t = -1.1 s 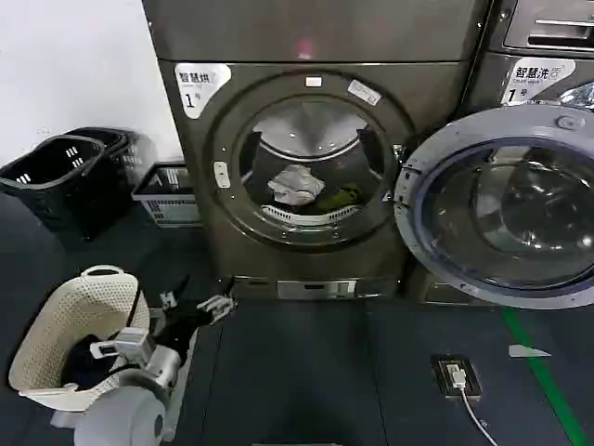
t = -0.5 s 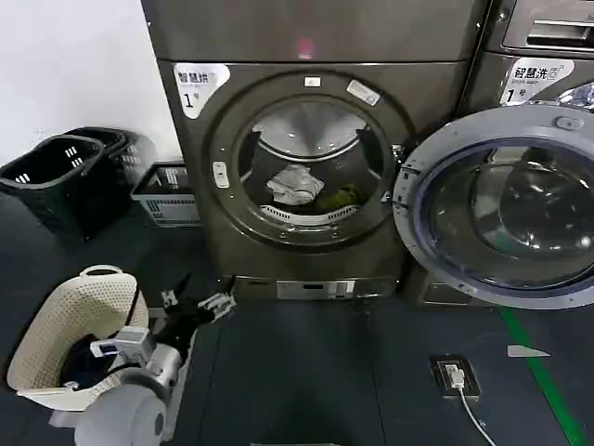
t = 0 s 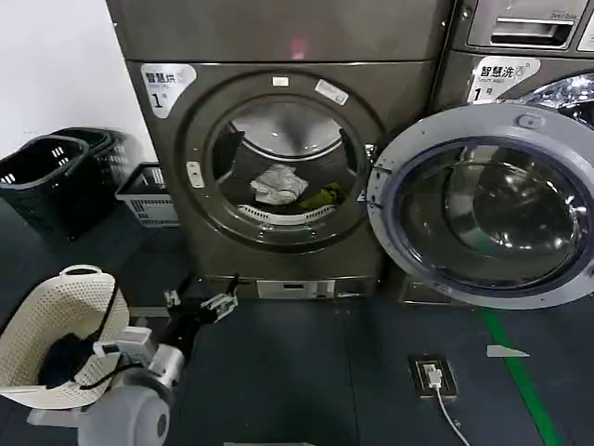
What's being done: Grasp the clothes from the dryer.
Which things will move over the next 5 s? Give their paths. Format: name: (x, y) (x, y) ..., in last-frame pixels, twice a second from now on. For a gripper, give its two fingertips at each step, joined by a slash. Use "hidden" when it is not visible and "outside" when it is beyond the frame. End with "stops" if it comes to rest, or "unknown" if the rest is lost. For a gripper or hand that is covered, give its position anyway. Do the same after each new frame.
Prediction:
yellow-green cloth: (321, 198) (306, 198) (288, 197) (285, 200) (286, 204) (287, 211) (289, 220) (291, 231) (292, 239) stops
robot's left gripper: (202, 282)/(236, 283) (203, 282)/(237, 283) (201, 280)/(236, 281) (201, 277)/(236, 279) (199, 276)/(233, 278) (197, 274)/(231, 276) (197, 275)/(231, 277) (197, 275)/(231, 276) (207, 262)/(241, 265) (223, 215)/(253, 216) (237, 189)/(263, 189)

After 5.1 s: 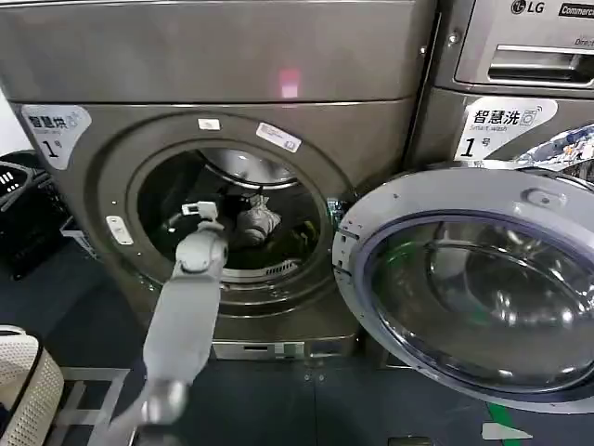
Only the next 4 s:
yellow-green cloth: (291, 242) (291, 242) (291, 242) (291, 242) (291, 241) (291, 241) (293, 230) (281, 209) (260, 207)
robot's left gripper: (239, 186)/(265, 186) (256, 182)/(280, 186) (280, 206)/(295, 224) (278, 234)/(281, 258) (275, 253)/(273, 276) (277, 263)/(277, 263) (301, 238)/(301, 238) (296, 189)/(296, 189) (249, 184)/(249, 184)

